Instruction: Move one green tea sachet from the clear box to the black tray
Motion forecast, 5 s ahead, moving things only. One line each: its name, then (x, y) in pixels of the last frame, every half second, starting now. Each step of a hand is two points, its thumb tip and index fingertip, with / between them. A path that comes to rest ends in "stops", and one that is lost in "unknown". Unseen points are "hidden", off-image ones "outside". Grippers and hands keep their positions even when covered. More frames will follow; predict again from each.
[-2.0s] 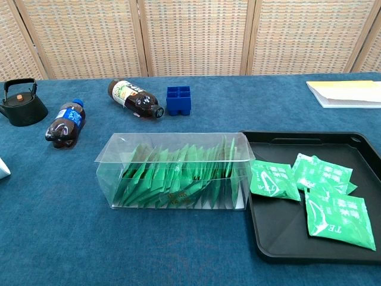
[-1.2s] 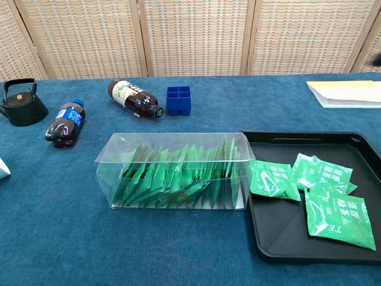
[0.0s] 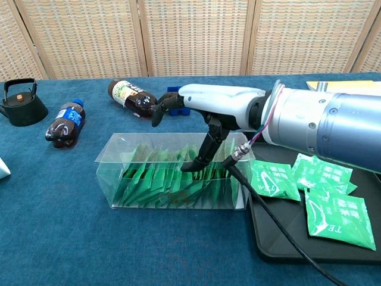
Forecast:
clear plastic box with hinged lid: (175, 170) (174, 170) (173, 153) (173, 143) (174, 141) (175, 154) stops
five-fingered robot hand: (182, 169)/(154, 125) (189, 169)/(167, 137) (183, 114)/(170, 101) (196, 96)/(189, 93) (208, 92)/(203, 88) (208, 111)/(203, 70) (194, 118)/(175, 78) (200, 148)/(170, 117) (209, 159)/(175, 132) (215, 165)/(181, 138) (213, 162)/(180, 136)

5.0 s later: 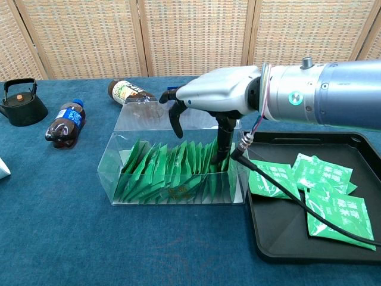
green tea sachet: (214, 167) (213, 167) (214, 166) (218, 166) (220, 167) (222, 167) (222, 165) (215, 160) (219, 128) (262, 92) (306, 123)
five-fingered robot hand: (213, 162)/(180, 136) (211, 162)/(183, 140) (210, 155)/(194, 144) (216, 155)/(202, 145) (220, 156)/(211, 149) (221, 154)/(217, 151) (223, 152)/(219, 150) (218, 146)/(215, 143) (223, 114)/(220, 110) (268, 76)/(264, 70) (316, 105)/(313, 101)

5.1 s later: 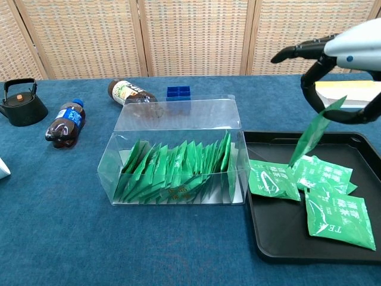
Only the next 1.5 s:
green tea sachet: (314, 132) (317, 149) (299, 188) (298, 198)
five-fingered robot hand: (325, 114)/(322, 111) (330, 126)/(320, 123) (355, 112)/(313, 74) outside

